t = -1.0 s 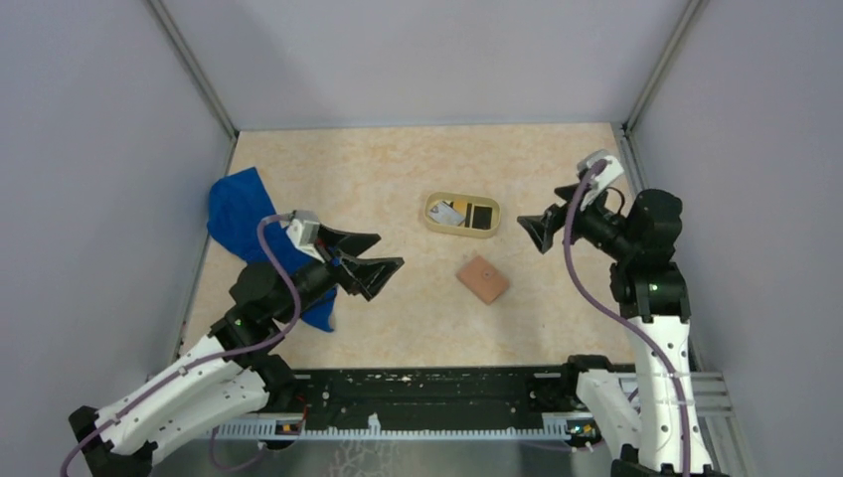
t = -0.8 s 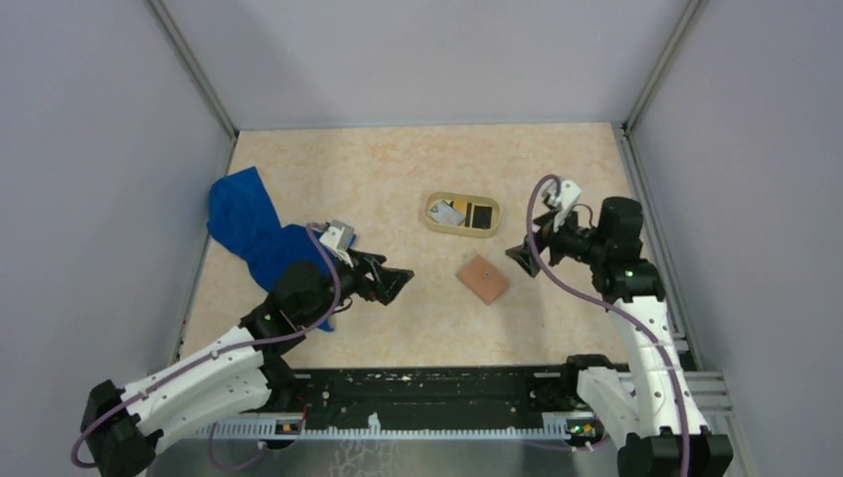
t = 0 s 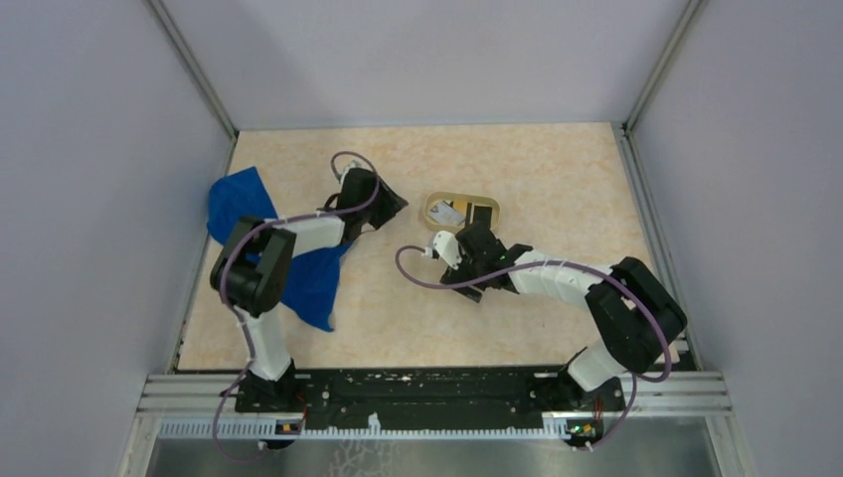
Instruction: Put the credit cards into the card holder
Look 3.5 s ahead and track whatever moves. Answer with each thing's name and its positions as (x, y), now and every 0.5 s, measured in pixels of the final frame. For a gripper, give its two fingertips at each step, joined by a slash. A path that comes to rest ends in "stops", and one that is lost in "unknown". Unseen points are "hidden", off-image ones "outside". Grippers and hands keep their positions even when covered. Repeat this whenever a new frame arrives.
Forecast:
tan oval tray with credit cards: (461, 213) (473, 221) (509, 245) (515, 250) stops
brown leather card holder: hidden (535, 263) (597, 266) (610, 269) stops
robot's left gripper: (393, 214)/(404, 203) (429, 201)/(435, 195) (485, 227)/(491, 221) (512, 230)/(519, 225) (464, 194)/(487, 194) (379, 212)/(398, 221) (365, 230)/(385, 242) (360, 234)/(381, 244)
robot's right gripper: (469, 287)/(482, 261) (526, 263)/(539, 250) (578, 268)/(594, 259) (582, 265)/(612, 250) (570, 223)/(608, 210) (568, 198)/(607, 194) (567, 189)/(604, 187) (567, 190)/(603, 188)

